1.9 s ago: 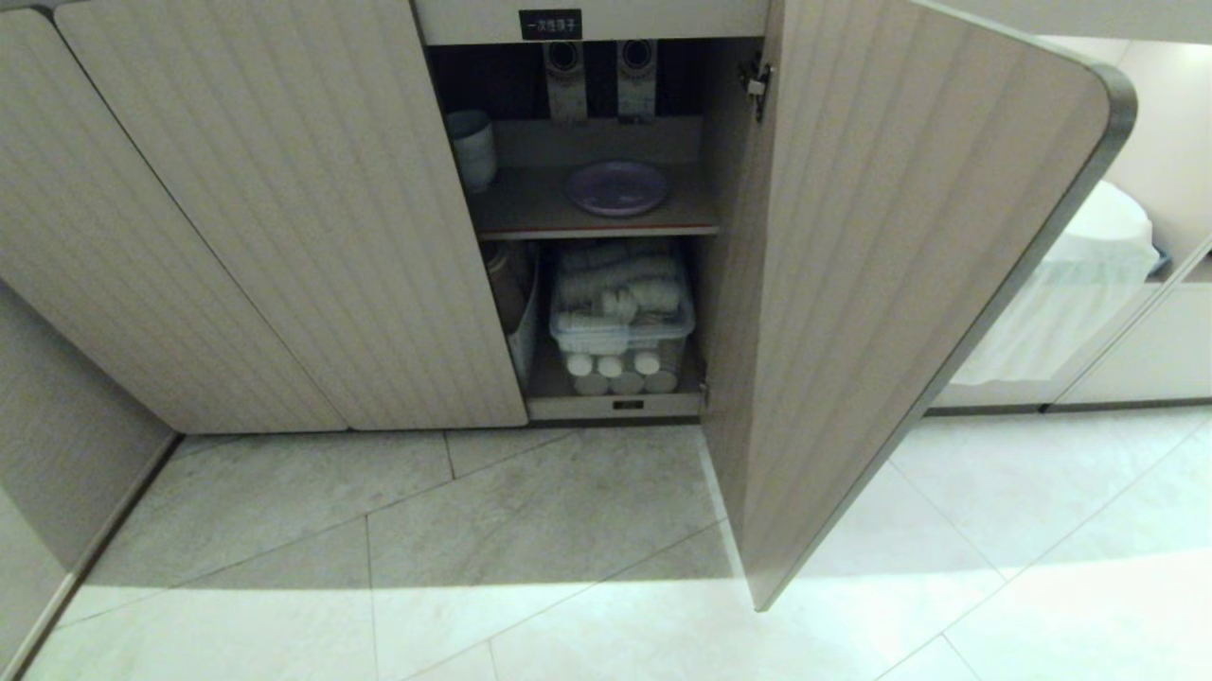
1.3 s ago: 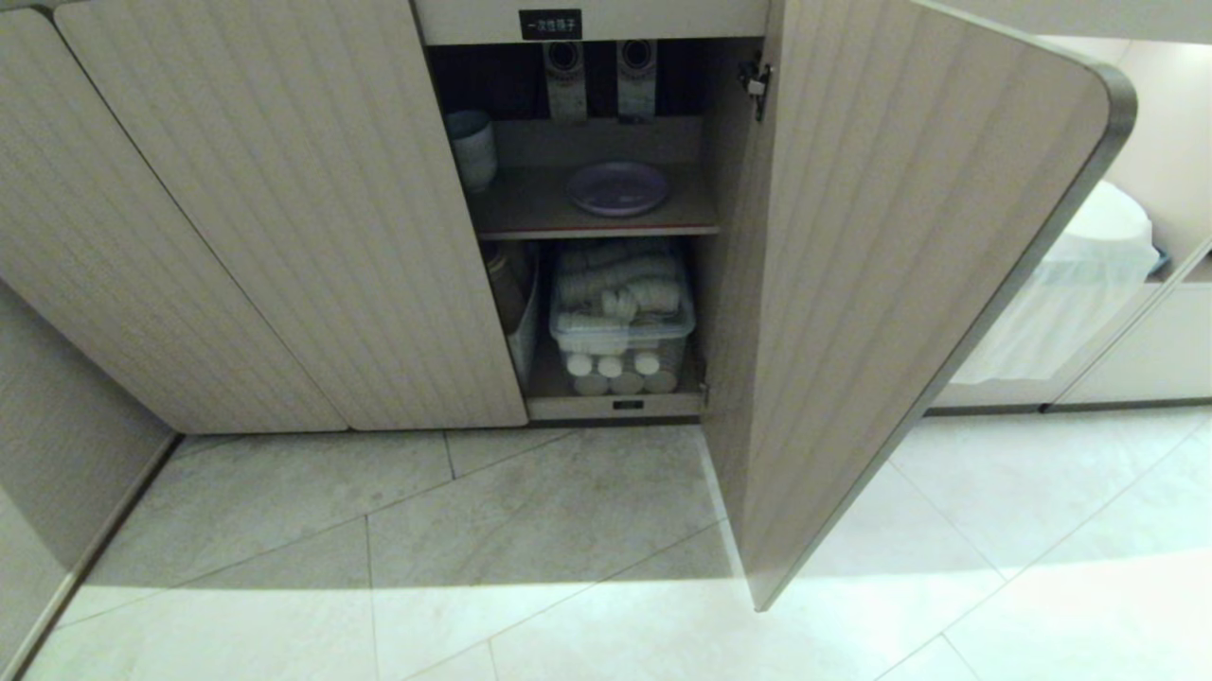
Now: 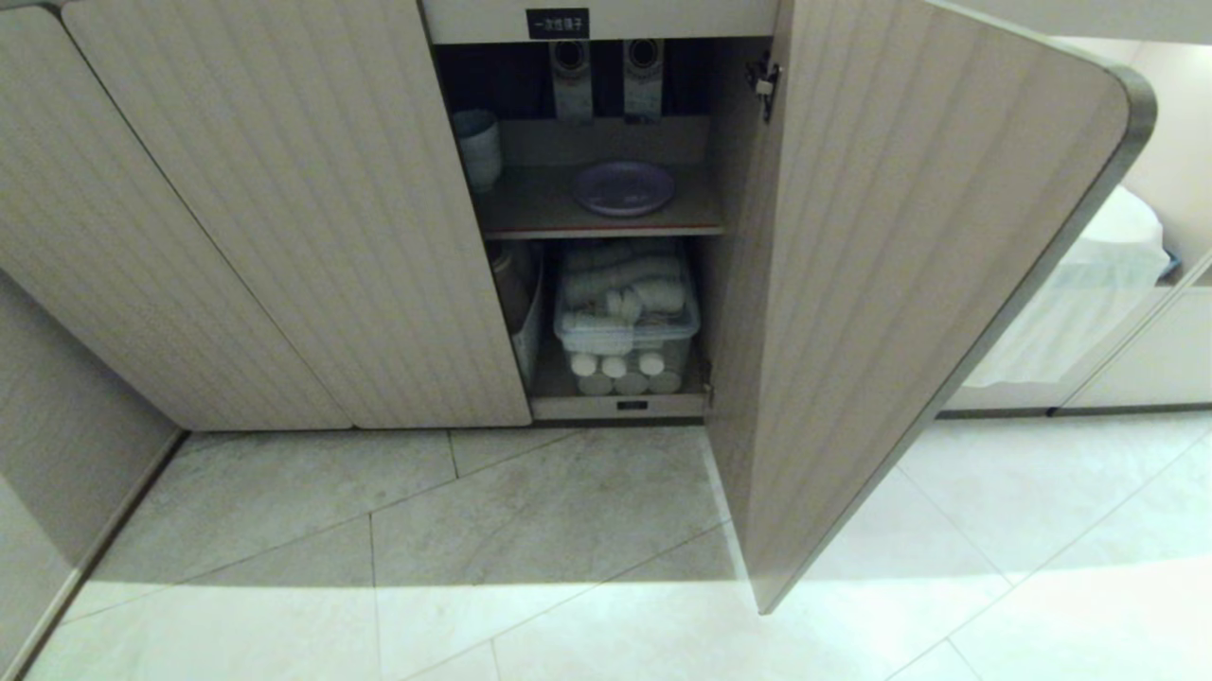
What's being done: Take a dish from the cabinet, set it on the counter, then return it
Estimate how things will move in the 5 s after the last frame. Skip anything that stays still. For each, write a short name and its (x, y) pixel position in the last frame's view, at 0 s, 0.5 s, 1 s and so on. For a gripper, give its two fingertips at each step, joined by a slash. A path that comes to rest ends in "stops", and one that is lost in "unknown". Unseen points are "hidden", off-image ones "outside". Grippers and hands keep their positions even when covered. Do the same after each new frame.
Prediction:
purple plate: (625, 187) (666, 187) (715, 187) (753, 188) (761, 189) (761, 189) (761, 189) (761, 189) (761, 189) (768, 202) (781, 228)

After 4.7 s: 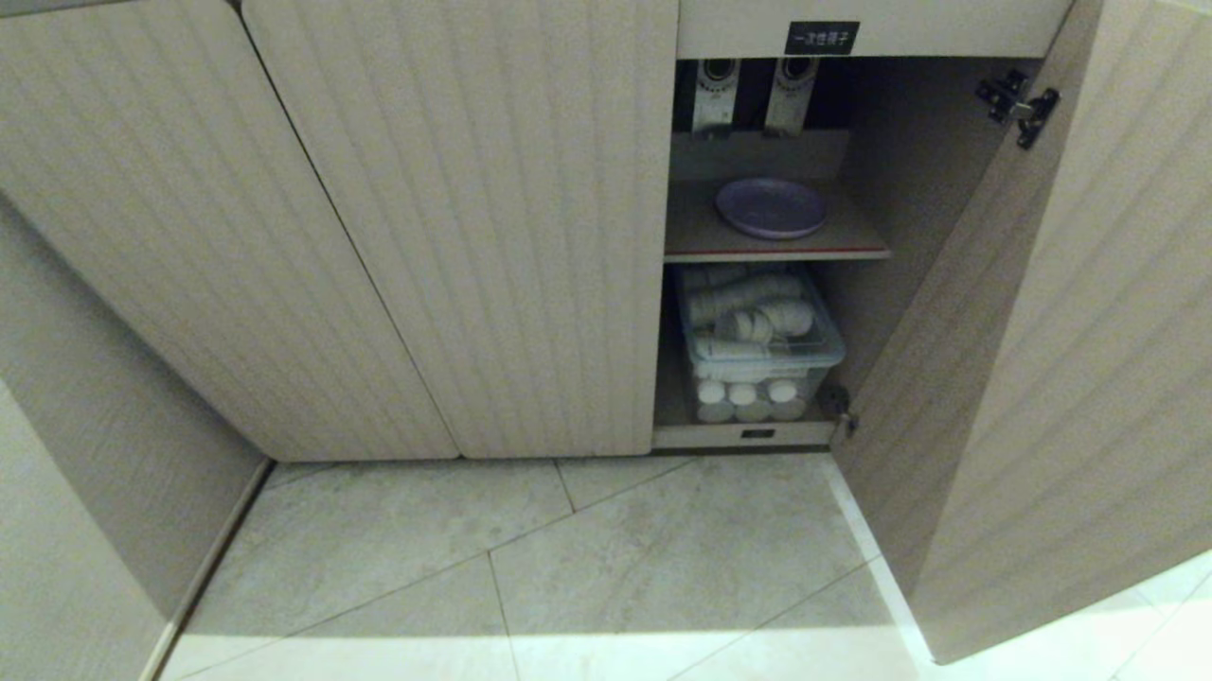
purple plate: (771, 208) (787, 240) (806, 275) (826, 311) stops
robot's right gripper: outside outside outside outside outside outside outside outside (1199, 678)/(1203, 674) (1126, 670)/(1128, 665) (1119, 670)/(1120, 666)

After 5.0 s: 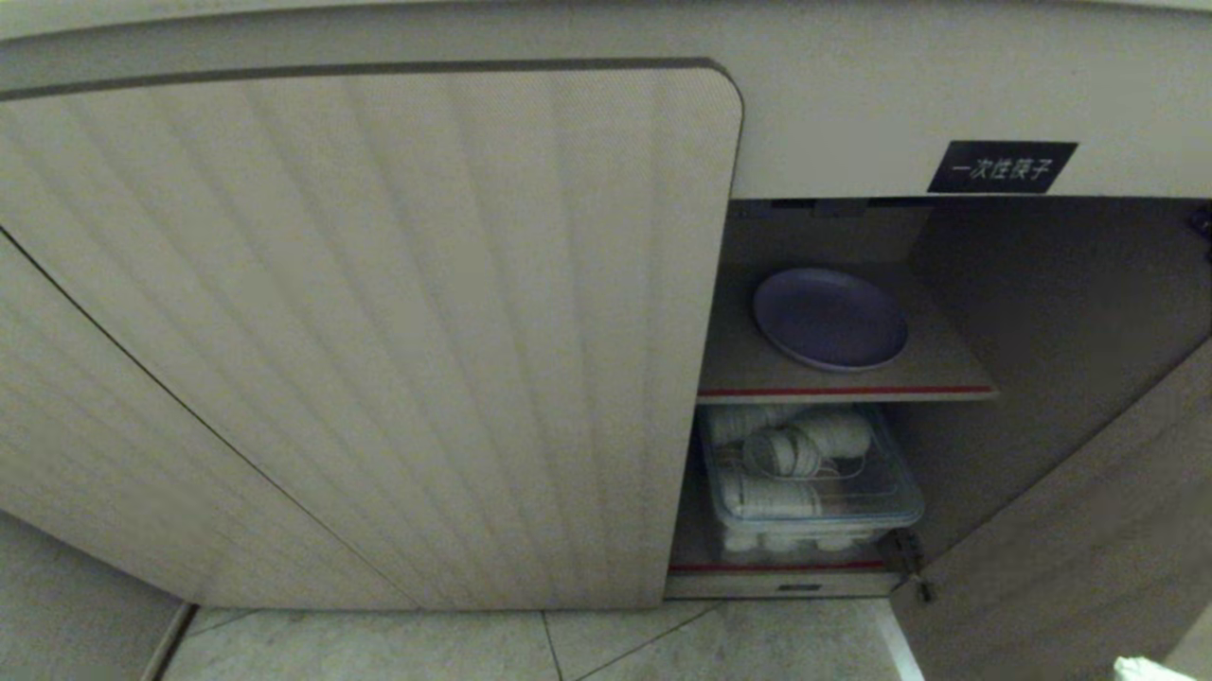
robot's right gripper: (1119, 670)/(1120, 666) (1112, 672)/(1114, 668) outside outside (1066, 650)/(1068, 648) (1016, 599)/(1018, 597) (947, 534)/(949, 532) (927, 473)/(930, 472) (926, 428)/(929, 428) (903, 401)/(906, 401) (887, 378)/(890, 378)

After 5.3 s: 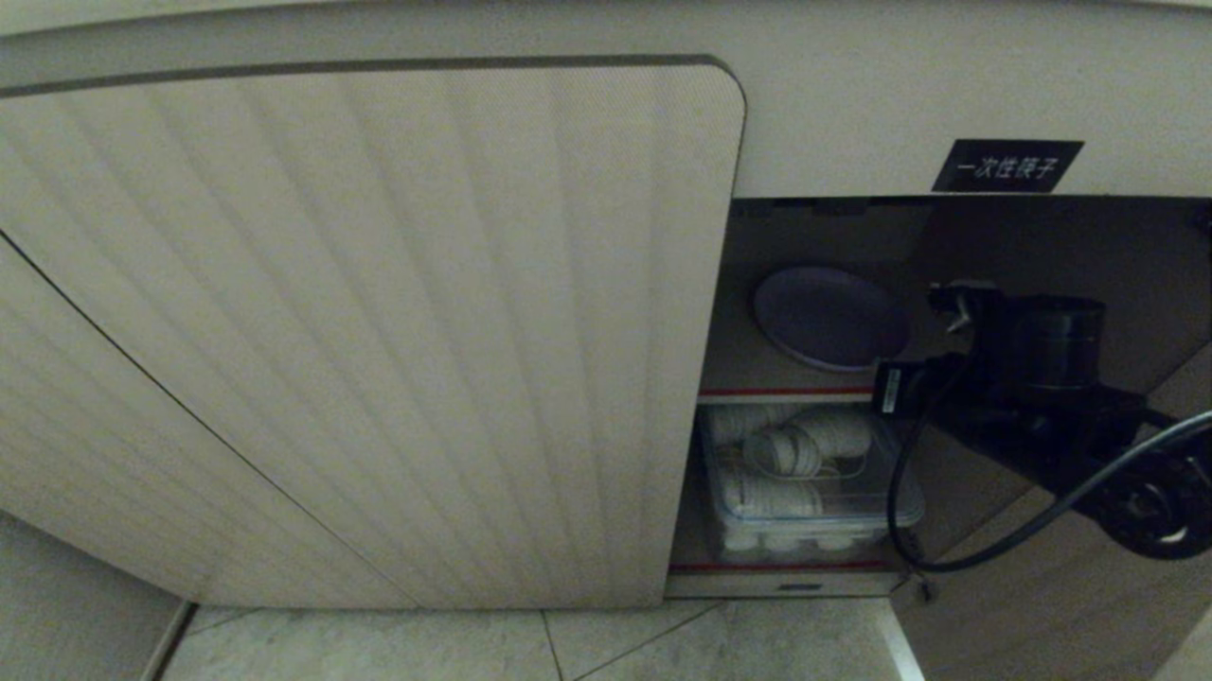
robot's right gripper: (878, 367)/(881, 367) (871, 348)/(874, 348) (866, 339)/(869, 339) (870, 334)/(873, 334) (878, 330)/(881, 330) (881, 327)/(884, 327) (858, 322)/(906, 322) (846, 321)/(917, 321) (841, 312)/(921, 312) stops

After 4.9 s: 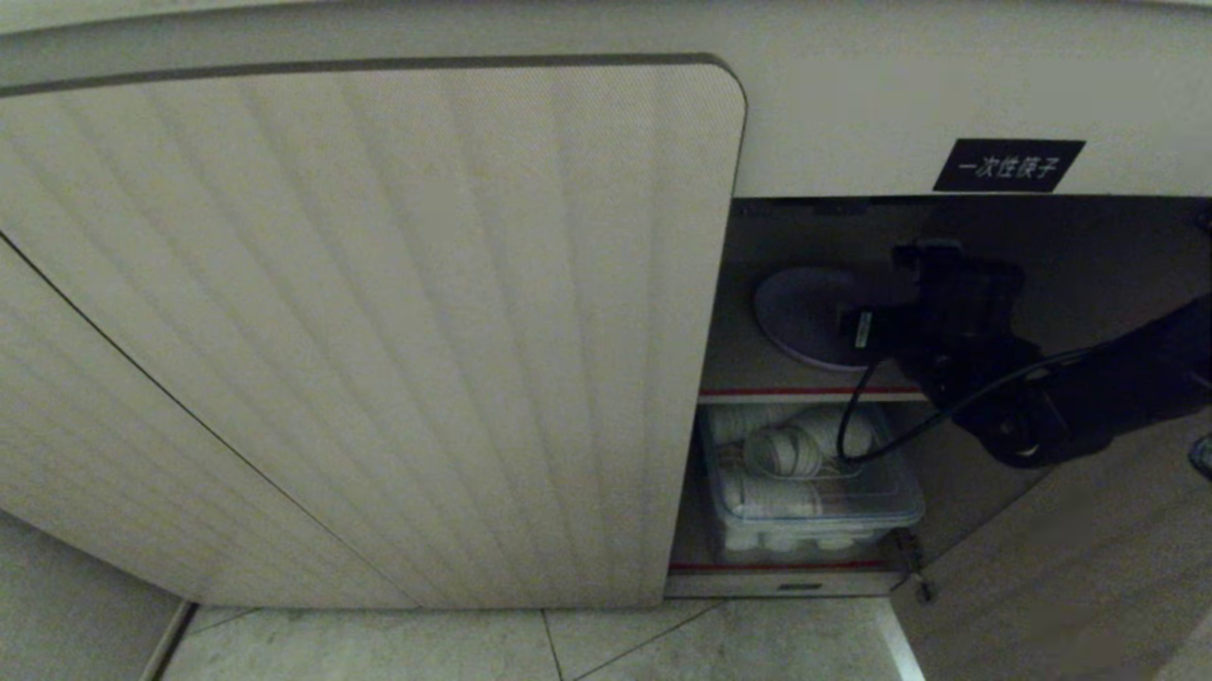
robot's right gripper: (842, 305)/(927, 308) (847, 310)/(932, 312) (856, 312)/(941, 313) (857, 316)/(940, 316) (854, 320)/(936, 321) (852, 320)/(933, 324) (851, 329)/(932, 337) (852, 329)/(932, 338) (851, 332)/(931, 341) stops

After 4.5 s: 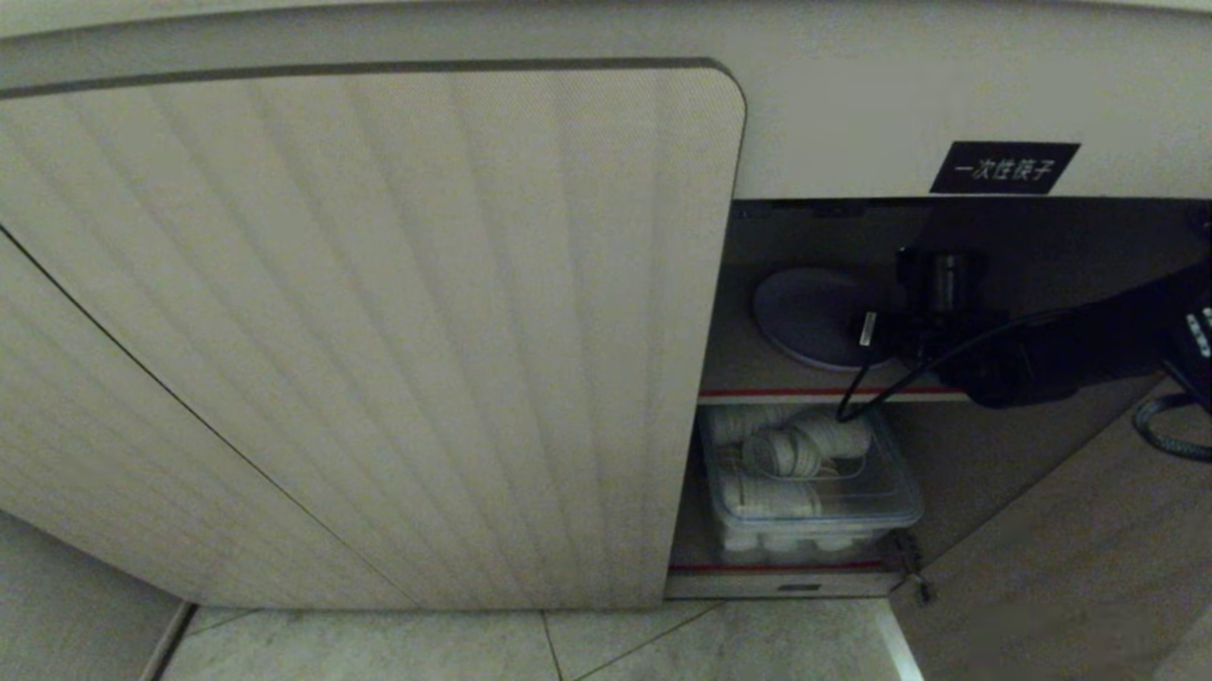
purple plate: (829, 318) (829, 318) (829, 318) (829, 318) (829, 318) (829, 318) (832, 316) (836, 313) (829, 308) (819, 302) (811, 299)
robot's right gripper: (849, 334)/(928, 345) (848, 338)/(927, 349) (850, 347)/(929, 360) (851, 350)/(930, 365) (851, 349)/(930, 364) (860, 355)/(918, 366) (872, 365)/(908, 373) (870, 365)/(906, 373) (857, 368)/(889, 375) (847, 361)/(874, 367) (849, 355)/(868, 359)

